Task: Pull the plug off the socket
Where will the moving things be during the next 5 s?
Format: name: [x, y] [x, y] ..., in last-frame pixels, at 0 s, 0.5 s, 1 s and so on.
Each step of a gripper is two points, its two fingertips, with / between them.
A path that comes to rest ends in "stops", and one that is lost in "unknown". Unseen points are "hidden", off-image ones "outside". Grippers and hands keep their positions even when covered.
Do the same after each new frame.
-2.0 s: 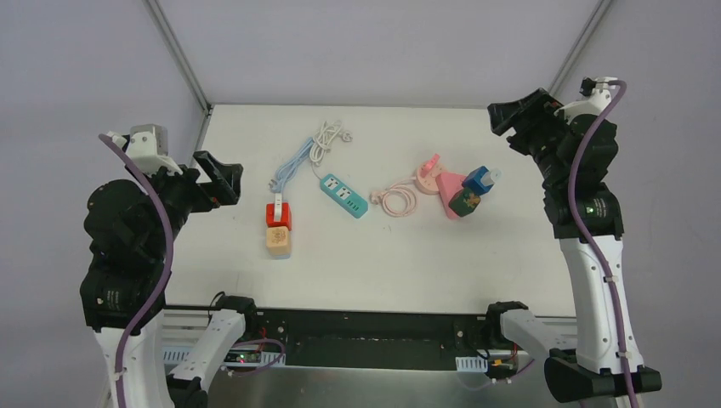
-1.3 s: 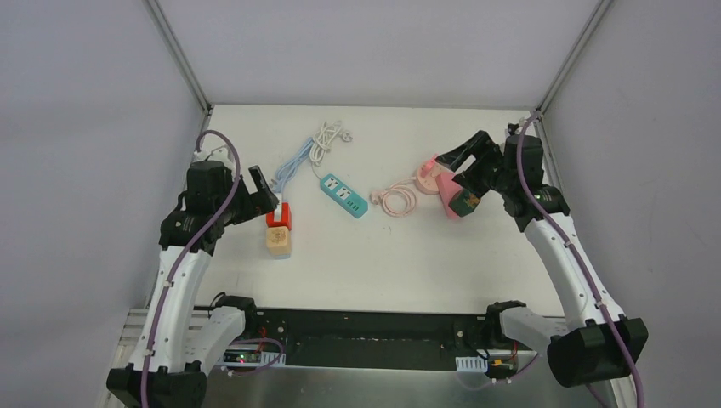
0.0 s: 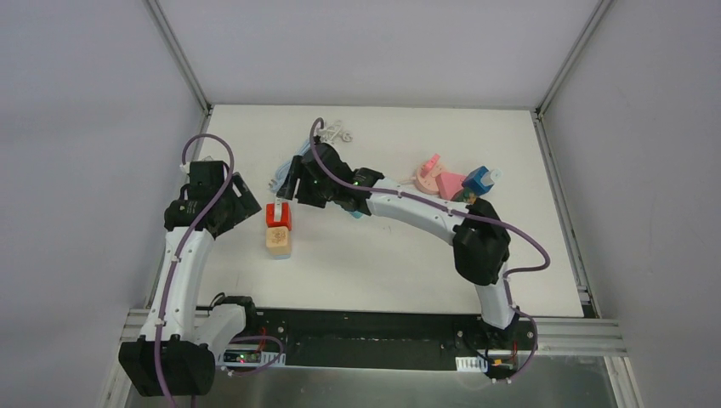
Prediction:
robot's left gripper: [231, 223]/[255, 208] [242, 222]/[262, 207] [246, 228]/[264, 213] [253, 228]/[269, 213] [263, 226]/[276, 214] [266, 229]/[275, 221] [264, 229]/[271, 222] [265, 231]/[271, 225] [260, 223]/[269, 214] [265, 225]/[271, 218] [266, 225]/[271, 220]
robot's right gripper: [279, 194]/[299, 199] [272, 203]/[290, 205] [280, 206]/[285, 206] [282, 206]/[287, 206] [287, 207]/[295, 207] [281, 210]/[294, 211] [280, 208]/[289, 208] [283, 208]/[286, 208] stops

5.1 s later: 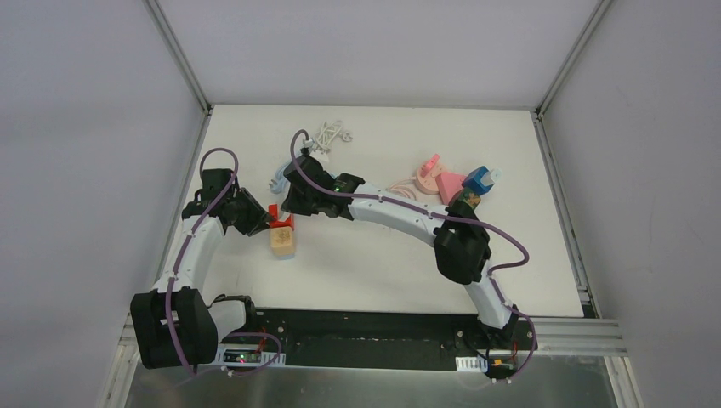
white plug adapter: [284, 208] [284, 208] [298, 166] [386, 193] [440, 240] [461, 263] [469, 267] [471, 267] [471, 267] hidden hidden
robot's left gripper: [266, 225]/[271, 220] [265, 225]/[269, 221] [263, 226]/[272, 217] [251, 217]/[269, 201] [251, 221]/[271, 206] [248, 224]/[269, 210] [241, 226]/[264, 211] [231, 230]/[259, 212] [234, 230]/[261, 211] [245, 229]/[267, 210] [233, 229]/[254, 207]
robot's right gripper: [286, 206]/[289, 207] [285, 206]/[288, 206] [298, 171]/[301, 172] [389, 194]/[392, 195] [445, 238]/[447, 240] [466, 262]/[469, 265] [455, 253]/[480, 264] [448, 224]/[474, 237] [394, 203]/[419, 215] [317, 214]/[347, 219] [271, 236]/[305, 231]

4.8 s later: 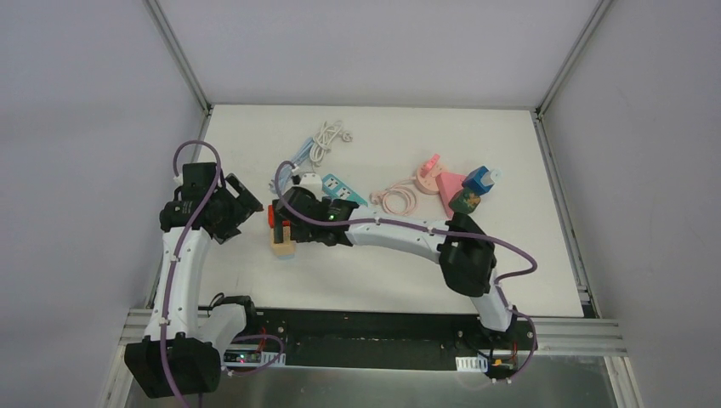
beige cube adapter: [282, 240] [282, 240] [284, 241] [292, 243] [301, 244] [307, 244] [310, 244] [314, 243] [316, 243] [316, 243] [331, 240]
red cube adapter: [281, 216] [281, 216] hidden hidden hidden hidden hidden hidden hidden [304, 222] [304, 222]
light blue power strip: [283, 230] [283, 230] [285, 231] [291, 232] [298, 234] [302, 234] [306, 234] stops
robot's left gripper: [239, 228]/[260, 207] [230, 229]/[252, 207] [240, 227]/[260, 205] [273, 237]/[286, 214] [278, 230]/[288, 210] [281, 235]/[289, 218] [290, 233]/[297, 222] stops
robot's right gripper: [280, 232]/[313, 229] [268, 236]/[299, 232] [274, 237]/[295, 234] [297, 244]/[318, 237] [296, 248]/[322, 239] [298, 246]/[318, 240] [299, 245]/[318, 239] [304, 244]/[323, 236] stops

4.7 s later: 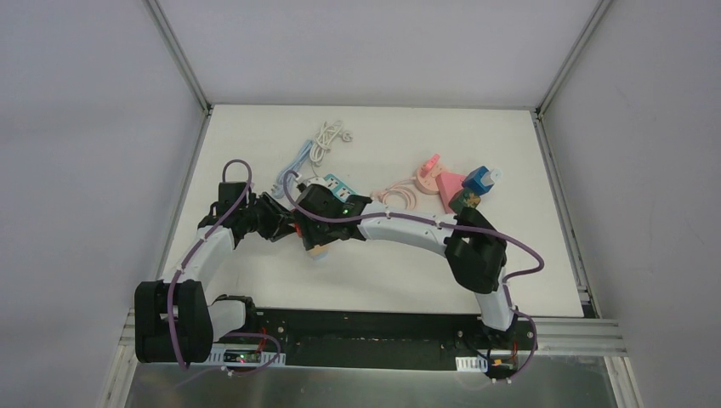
beige cube adapter: [317, 243] [344, 238] [371, 232] [395, 232] [410, 242] [415, 240] hidden hidden [410, 228] stops
red cube adapter: [304, 222] [303, 221] [303, 220] [302, 220] [302, 220] [302, 220] [302, 220] [302, 220] [305, 220] [311, 218] [317, 214]
robot's left gripper: [293, 231]/[298, 224] [293, 231]/[298, 224] [292, 228]/[297, 222] [275, 222]/[292, 204] [251, 229]/[276, 209] [244, 230]/[271, 210] [240, 234]/[267, 214] [229, 250]/[255, 227] [244, 261]/[267, 239] [279, 253]/[297, 235] [297, 249]/[310, 238]
robot's right gripper: [308, 241]/[326, 234] [306, 242]/[325, 233] [334, 211]/[354, 208] [392, 227]/[409, 232] [403, 234]/[419, 243] [410, 216]/[437, 229] [339, 217]/[370, 215] [292, 225]/[322, 216] [296, 223]/[316, 217] [309, 210]/[328, 213] [307, 212]/[325, 217]

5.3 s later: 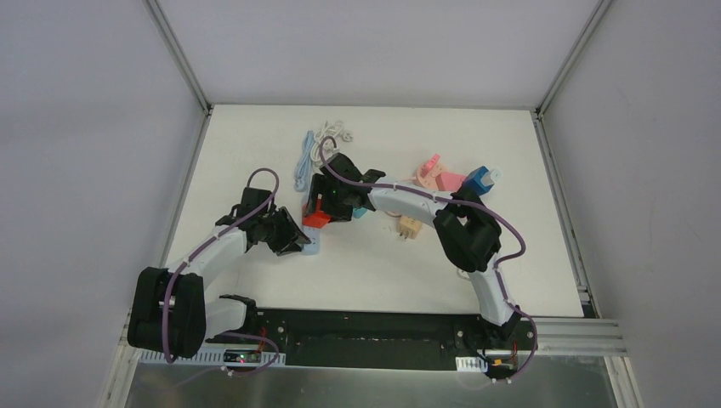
light blue power strip: [312, 225] [313, 225] [313, 225] [315, 226] [317, 227] [317, 227] [318, 227] [321, 226] [325, 224] stops
robot's left gripper: [300, 246]/[307, 240] [300, 248]/[306, 243] [300, 248]/[306, 243] [302, 249]/[307, 245] [303, 249]/[307, 246] [304, 250]/[307, 247] [305, 250]/[308, 247] [308, 247]/[311, 245] [315, 246]/[319, 242] stops

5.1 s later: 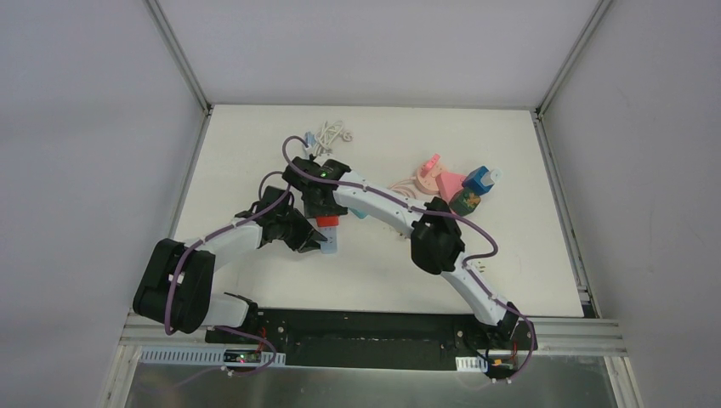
red cube adapter: [327, 214] [333, 205] [350, 203] [391, 226] [394, 264] [394, 253] [393, 243] stops
robot's left gripper: [318, 248]/[322, 244] [324, 248]/[327, 244] [324, 245]/[328, 241] [307, 231]/[327, 215] [284, 214]/[310, 202] [268, 213]/[301, 201] [252, 210]/[287, 200] [228, 210]/[266, 203] [231, 216]/[269, 209] [232, 189]/[270, 180] [274, 185]/[305, 177]
robot's right gripper: [320, 214]/[340, 212] [324, 212]/[344, 209] [335, 191]/[356, 192] [382, 225]/[403, 227] [386, 263]/[406, 266] [383, 246]/[416, 251] [411, 189]/[443, 203] [435, 186]/[467, 201] [439, 181]/[470, 197] [446, 158]/[479, 176] [491, 158]/[514, 182]

